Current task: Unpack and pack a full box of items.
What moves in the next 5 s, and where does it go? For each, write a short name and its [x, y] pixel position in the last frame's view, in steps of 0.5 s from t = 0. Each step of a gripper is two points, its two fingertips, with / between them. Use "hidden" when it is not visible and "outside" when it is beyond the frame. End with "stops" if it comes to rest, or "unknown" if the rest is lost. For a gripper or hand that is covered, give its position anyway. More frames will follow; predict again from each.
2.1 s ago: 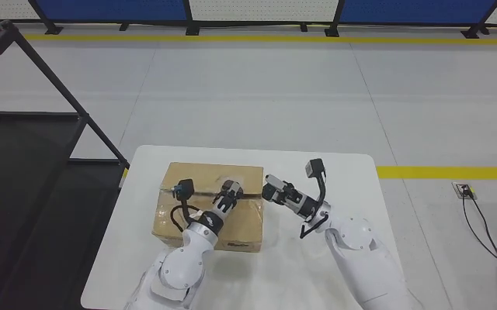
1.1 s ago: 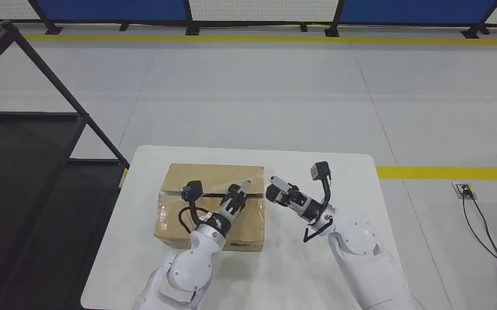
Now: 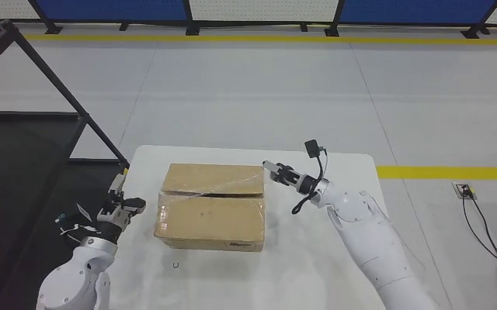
robot's left gripper: [138, 202]/[120, 174] [143, 203]/[125, 175] [151, 204]/[133, 176] [154, 204]/[137, 176] [171, 199]/[153, 171] [174, 197]/[155, 168] [171, 193]/[147, 165] [171, 192]/[146, 164] [160, 189]/[127, 162] [142, 200]/[104, 176] [146, 201]/[109, 176]
robot's right gripper: [264, 164]/[274, 171] [262, 167]/[262, 167] [256, 171]/[256, 171] [254, 178]/[254, 178] [257, 183]/[257, 183] [261, 184]/[261, 184] [260, 180]/[261, 184] [271, 173]/[274, 190] [272, 168]/[280, 175] [232, 177]/[238, 187] [222, 184]/[232, 189]

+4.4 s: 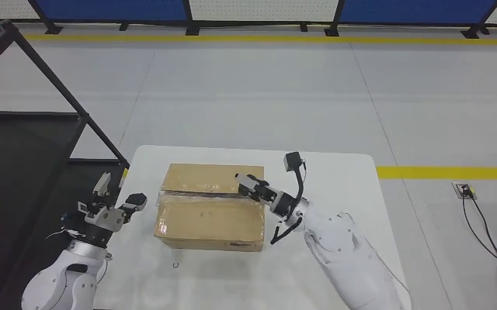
robot's left gripper: [143, 197]/[104, 173] [144, 200]/[107, 176] [148, 202]/[113, 177] [145, 202]/[108, 178] [136, 199]/[95, 176] [127, 201]/[84, 179] [125, 203]/[81, 180] [124, 207]/[81, 184] [126, 209]/[84, 186] [128, 210]/[88, 186] [132, 208]/[93, 184]
robot's right gripper: [237, 177]/[243, 183] [226, 178]/[235, 187] [219, 188]/[232, 194] [219, 182]/[233, 193] [208, 183]/[224, 195] [187, 184]/[207, 197] [175, 184]/[196, 198] [167, 185]/[190, 198] [167, 182]/[187, 199] [171, 188]/[190, 202] [188, 183]/[205, 196]

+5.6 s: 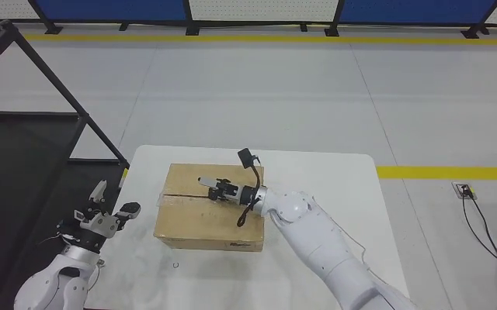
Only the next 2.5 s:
robot's left gripper: [137, 206]/[101, 181] [143, 206]/[108, 180] [148, 207]/[115, 181] [148, 208]/[115, 182] [149, 208]/[116, 183] [142, 207]/[106, 182]
robot's right gripper: [200, 180]/[212, 190] [215, 186]/[227, 196] [245, 188]/[254, 201] [262, 180]/[268, 198] [262, 185]/[267, 202] [278, 177]/[281, 192]

